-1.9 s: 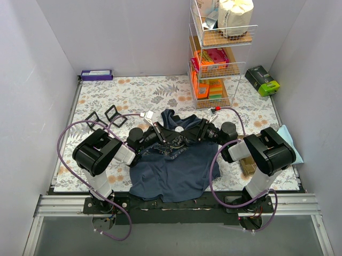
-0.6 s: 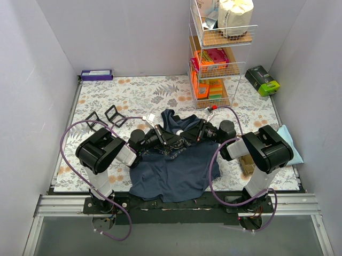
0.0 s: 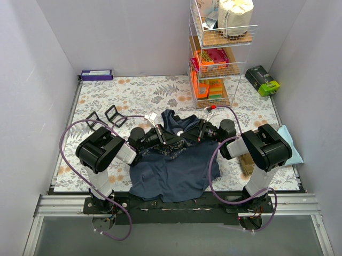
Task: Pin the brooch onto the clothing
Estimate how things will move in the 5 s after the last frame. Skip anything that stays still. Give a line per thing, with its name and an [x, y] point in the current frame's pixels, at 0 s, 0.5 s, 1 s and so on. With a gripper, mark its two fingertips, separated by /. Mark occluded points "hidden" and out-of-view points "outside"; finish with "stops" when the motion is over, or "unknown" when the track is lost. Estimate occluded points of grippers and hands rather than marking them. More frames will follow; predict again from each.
robot's left gripper: [182, 139]/[182, 139] [183, 140]/[183, 140] [185, 143]/[185, 143] [183, 144]/[183, 144] [177, 137]/[179, 138] [176, 139]/[177, 140] [179, 140]/[179, 140] [180, 140]/[180, 140] [180, 141]/[180, 141] [173, 133]/[173, 133] [174, 135]/[174, 135]
robot's right gripper: [180, 134]/[180, 134] [180, 134]/[181, 134] [180, 136]/[180, 136] [180, 137]/[180, 137] [179, 136]/[179, 136] [179, 136]/[179, 135] [179, 136]/[179, 136] [179, 136]/[179, 136] [179, 138]/[182, 132] [183, 145]/[189, 140] [191, 137]/[196, 131]

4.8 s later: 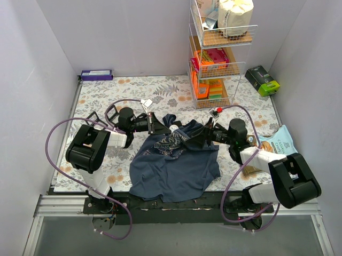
round white brooch: [174, 129] [182, 136] [185, 139] [185, 140] [186, 141] [186, 141] [186, 142] [186, 143] [187, 143] [187, 143] [186, 140]
robot's left gripper: [171, 132]/[171, 132] [179, 140]/[179, 140] [182, 142]/[182, 142] [182, 143]/[182, 143] [183, 144]/[183, 144] [184, 145]/[184, 145] [185, 146]/[185, 146] [185, 147]/[185, 147] [185, 148]/[185, 148] [184, 146]/[184, 146] [184, 143]/[184, 143]
robot's right gripper: [186, 139]/[191, 133] [192, 141]/[195, 136] [191, 146]/[193, 144] [189, 143]/[190, 141] [187, 143]/[188, 142] [187, 142]/[188, 142] [187, 142]/[187, 142] [185, 144]/[185, 144] [184, 145]/[185, 145] [187, 146]/[188, 143] [190, 141]/[193, 136]

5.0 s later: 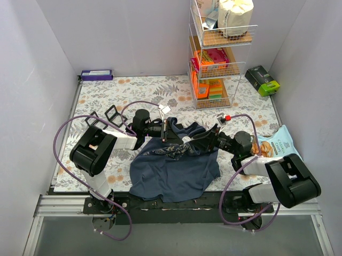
robot's right gripper: [190, 140]/[193, 136] [189, 141]/[191, 139] [189, 142]/[191, 140] [188, 144]/[189, 143] [188, 143]/[189, 141] [188, 143]/[190, 142] [189, 143]/[190, 141] [190, 142]/[191, 141] [190, 143]/[191, 142] [189, 144]/[190, 143] [188, 144]/[188, 144]

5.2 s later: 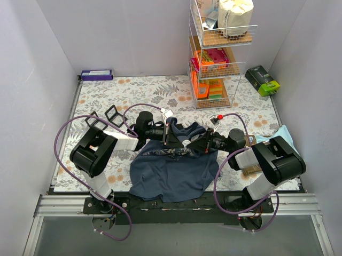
round white brooch: [186, 143] [184, 143] [183, 143] [181, 142] [179, 140] [177, 138] [176, 138] [175, 139] [174, 140] stops
robot's left gripper: [184, 147]/[184, 147] [183, 148]/[183, 148] [182, 149]/[182, 149] [180, 147]/[180, 147] [178, 145]/[178, 145] [176, 142]/[176, 142] [175, 142]/[175, 142] [174, 142]/[174, 142] [174, 143]/[174, 143] stops
robot's right gripper: [187, 144]/[187, 143] [184, 143]/[184, 142] [183, 144]/[183, 143] [181, 143]/[181, 142] [179, 141]/[180, 140] [177, 140]/[178, 139] [176, 139]/[177, 138] [176, 140]/[177, 139] [175, 141]/[176, 140] stops

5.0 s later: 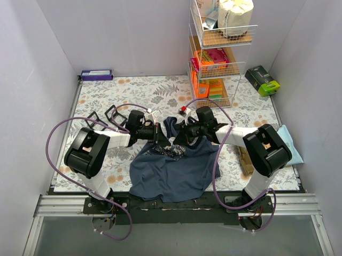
navy printed tank top: [174, 163] [174, 163] [174, 163] [174, 163] [174, 163] [174, 163] [174, 163] [173, 156] [170, 150] [167, 149] [167, 149]
round white brooch: [172, 141] [174, 138] [176, 135] [177, 135] [179, 139] [179, 139] [179, 139] [171, 131] [163, 125] stops
red maple leaf brooch: hidden hidden hidden hidden hidden hidden hidden [180, 128] [175, 124] [172, 121] [172, 121]
white wire shelf rack with groceries: [218, 54] [218, 54] [218, 54] [218, 54] [218, 54] [218, 54] [218, 54] [216, 54] [205, 54] [201, 55] [203, 56]
robot's left gripper: [172, 144]/[172, 144] [173, 141]/[173, 141] [174, 138]/[174, 138] [174, 134]/[177, 135] [162, 120]/[173, 123] [154, 133]/[166, 134] [165, 138]/[166, 138] [151, 125]/[151, 125] [128, 116]/[128, 116] [126, 116]/[127, 116] [131, 116]/[143, 115]
robot's right gripper: [173, 142]/[174, 142] [175, 139]/[176, 139] [176, 136]/[177, 135] [176, 137]/[180, 134] [187, 131]/[196, 127] [199, 125]/[209, 123] [197, 129]/[202, 129] [192, 108]/[192, 108] [174, 90]/[174, 90] [176, 94]/[176, 94] [177, 102]/[188, 95]

